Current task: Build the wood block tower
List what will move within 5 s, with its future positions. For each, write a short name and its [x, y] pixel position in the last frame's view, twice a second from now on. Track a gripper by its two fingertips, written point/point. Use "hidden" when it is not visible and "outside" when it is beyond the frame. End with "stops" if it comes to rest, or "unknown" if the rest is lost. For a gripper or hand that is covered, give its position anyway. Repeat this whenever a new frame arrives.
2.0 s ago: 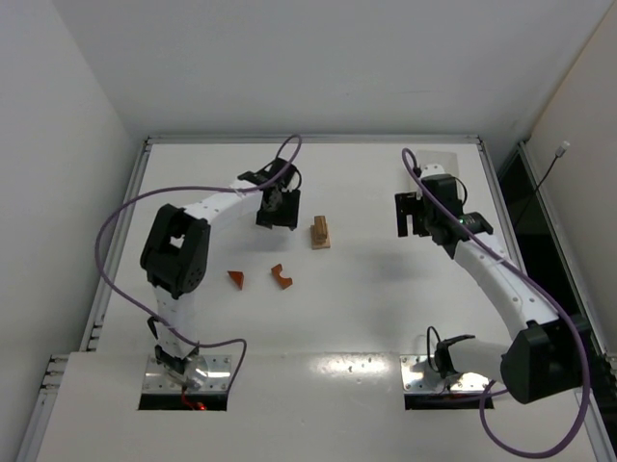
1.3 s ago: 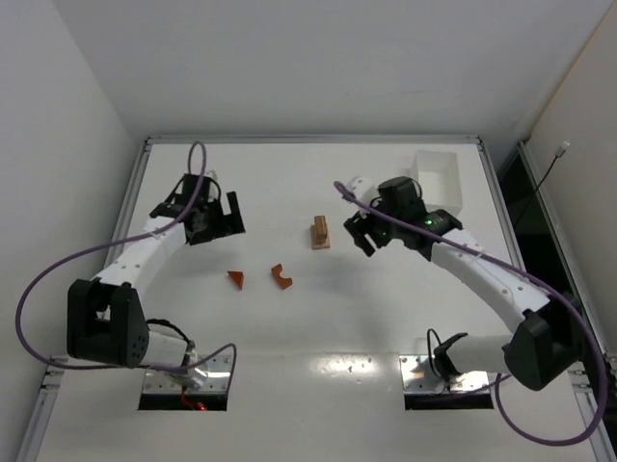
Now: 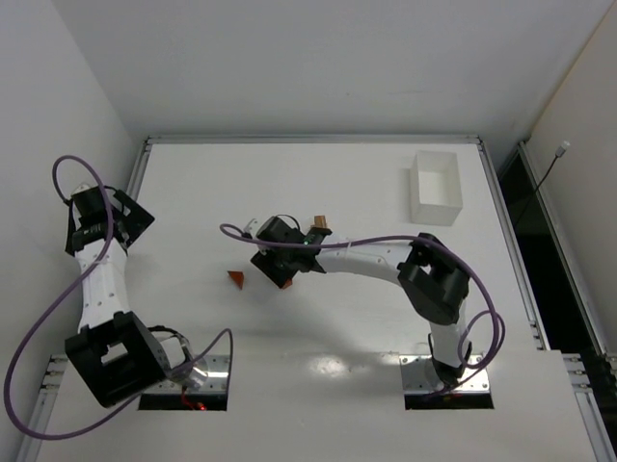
orange arch block: [281, 276] [283, 276] [282, 263] [270, 230] [259, 202] [271, 220] [276, 227] [275, 223] stops
robot's left gripper: [123, 247]/[148, 221] [123, 250]/[147, 224] [144, 252]/[168, 229] [204, 230]/[214, 219] [221, 191]/[240, 204] [236, 225]/[246, 261] [269, 218]/[282, 254] [267, 207]/[287, 240] [267, 207]/[286, 236] [269, 209]/[286, 235] [275, 216]/[286, 234]
robot's right gripper: [274, 279]/[282, 269] [278, 286]/[285, 278] [283, 276]/[284, 275] [262, 228]/[263, 227] [259, 204]/[260, 204] [274, 222]/[274, 221] [279, 226]/[279, 226] stops

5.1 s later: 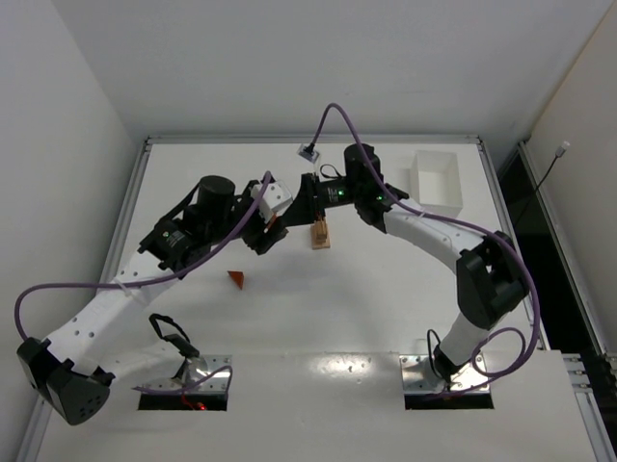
orange arch block: [275, 221] [288, 218] [299, 209] [302, 210] [305, 214] [315, 217] [320, 217] stops
robot's left gripper: [275, 216]/[286, 234] [280, 223]/[289, 241] [308, 201]/[312, 212] [304, 204]/[308, 214] [312, 206]/[312, 220] [325, 213]/[324, 228] [327, 208]/[328, 223] [327, 215]/[328, 230] [326, 217]/[327, 232] [325, 212]/[327, 228] [323, 213]/[325, 228]
robot's right gripper: [278, 226]/[279, 225] [329, 196]/[340, 192] [365, 189]/[379, 185] [371, 189]/[384, 186] [369, 194]/[382, 192] [372, 195]/[388, 193] [375, 199]/[390, 198] stops

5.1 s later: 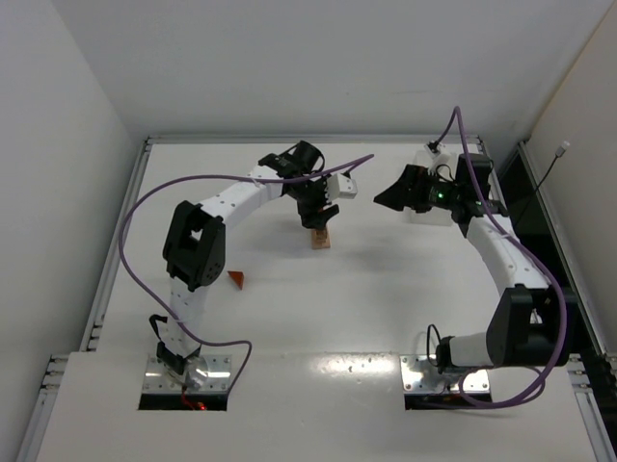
robot's left gripper: [323, 213]/[325, 228] [323, 213]/[325, 228] [323, 213]/[325, 228] [322, 214]/[324, 229] [322, 216]/[324, 230] [323, 215]/[324, 230] [325, 213]/[326, 228] [326, 216]/[327, 231] [326, 210]/[328, 237] [321, 180]/[332, 209] [243, 146]/[277, 161]
robot's right gripper: [376, 199]/[393, 199] [375, 199]/[393, 200] [375, 200]/[392, 200] [375, 199]/[391, 200] [374, 200]/[391, 201] [374, 200]/[391, 201] [374, 200]/[390, 201] [375, 199]/[391, 200] [375, 199]/[391, 201] [376, 201]/[394, 200] [334, 209]/[350, 187]

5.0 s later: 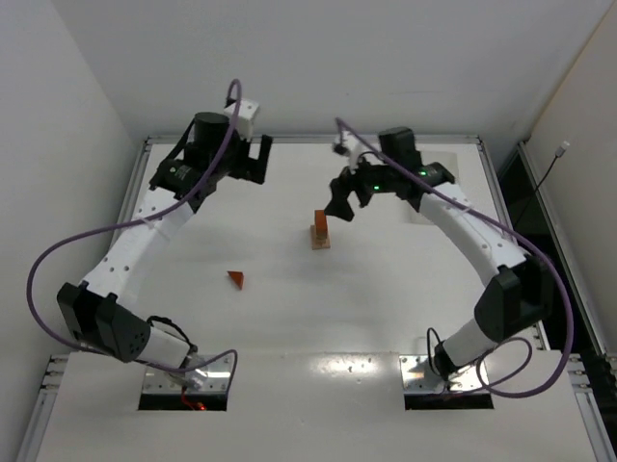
robot's left gripper: [232, 153]/[267, 165] [186, 230]/[216, 226] [210, 258]/[220, 247] [226, 275]/[236, 264] [221, 255]/[238, 251] [223, 266]/[238, 263] [227, 272]/[238, 269] [223, 274]/[234, 270] [229, 278]/[240, 273] [232, 274]/[247, 265] [235, 278]/[245, 271]
robot's right gripper: [325, 211]/[338, 187] [283, 246]/[291, 224] [313, 246]/[323, 218] [323, 247]/[334, 219] [325, 245]/[336, 218] [326, 246]/[336, 218] [329, 246]/[339, 218] [328, 247]/[338, 220] stops

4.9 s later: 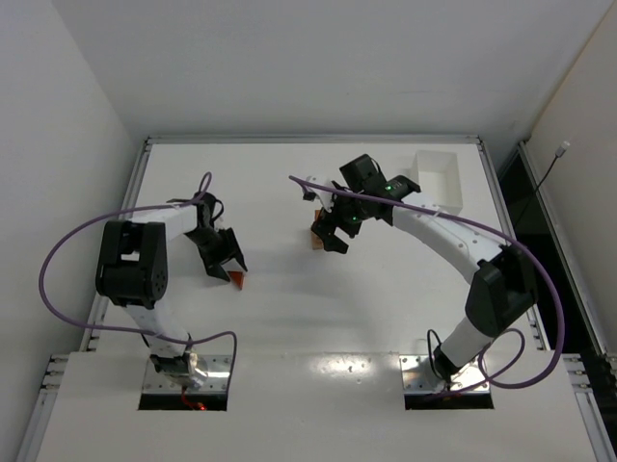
orange triangular block: [236, 279] [238, 277] [242, 253] [251, 210] [264, 195] [274, 186] [275, 184] [274, 184] [272, 184] hidden hidden
robot's left gripper: [234, 278]/[246, 270] [237, 277]/[243, 272] [240, 247]/[246, 243] [252, 204]/[256, 199] [262, 193]/[264, 187] [272, 184]/[274, 179] [275, 185]/[277, 179] [274, 184]/[277, 179] [262, 194]/[275, 174] [208, 189]/[234, 171] [199, 198]/[228, 181]
robot's right gripper: [325, 248]/[335, 222] [324, 248]/[333, 222] [315, 241]/[329, 222] [294, 205]/[309, 199] [285, 194]/[296, 185] [280, 202]/[294, 193] [272, 193]/[285, 184] [272, 188]/[275, 186] [275, 192]/[280, 190] [324, 205]/[332, 203] [316, 219]/[325, 219]

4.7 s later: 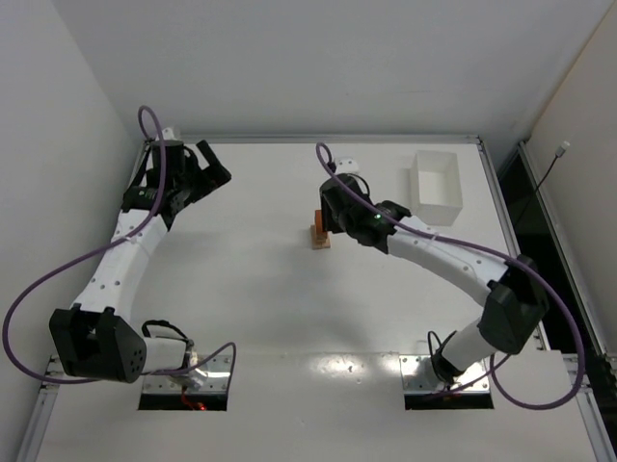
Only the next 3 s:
robot's left gripper: [201, 191]/[230, 174] [199, 199]/[227, 182] [202, 200]/[229, 183] [205, 201]/[232, 184] stops
robot's right gripper: [325, 218]/[334, 217] [315, 215]/[323, 215] [315, 213]/[323, 213] [317, 217]/[325, 216] [318, 217]/[326, 217] [318, 217]/[325, 217] [311, 218]/[331, 217]

